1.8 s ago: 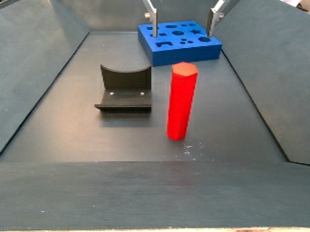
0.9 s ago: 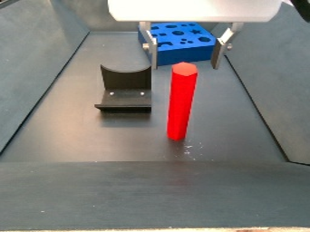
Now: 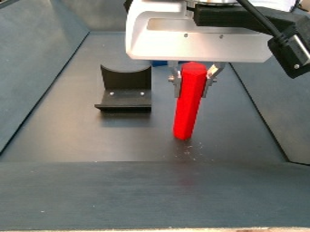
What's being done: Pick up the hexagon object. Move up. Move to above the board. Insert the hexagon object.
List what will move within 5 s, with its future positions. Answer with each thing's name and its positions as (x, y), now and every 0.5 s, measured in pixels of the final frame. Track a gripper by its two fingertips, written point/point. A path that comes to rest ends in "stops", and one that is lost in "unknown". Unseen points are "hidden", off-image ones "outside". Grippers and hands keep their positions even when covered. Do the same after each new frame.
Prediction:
red hexagonal peg: (189, 100) (188, 102) (189, 85) (189, 68) (189, 51) (186, 19) (182, 6) (176, 2) hidden hidden hidden
gripper: (179, 95)/(200, 95) (179, 96)/(200, 96) (180, 96)/(201, 97) (181, 77)/(204, 77) (177, 39)/(202, 42) outside outside outside outside outside outside

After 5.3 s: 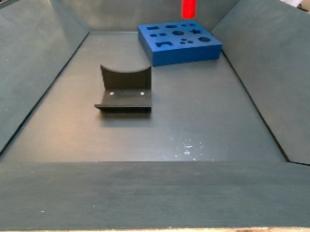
red hexagonal peg: (189, 3) (198, 8) (204, 11) (208, 14) (209, 15) (208, 16) (207, 18) (205, 20) (207, 22) (209, 24) (207, 24)
gripper: outside outside (199, 0)/outside (202, 6)/(214, 4) (202, 5)/(213, 3) (203, 8)/(214, 6) (202, 12)/(213, 10) (199, 16)/(210, 13) (202, 19)/(213, 17) (203, 24)/(214, 22) (201, 24)/(212, 23)

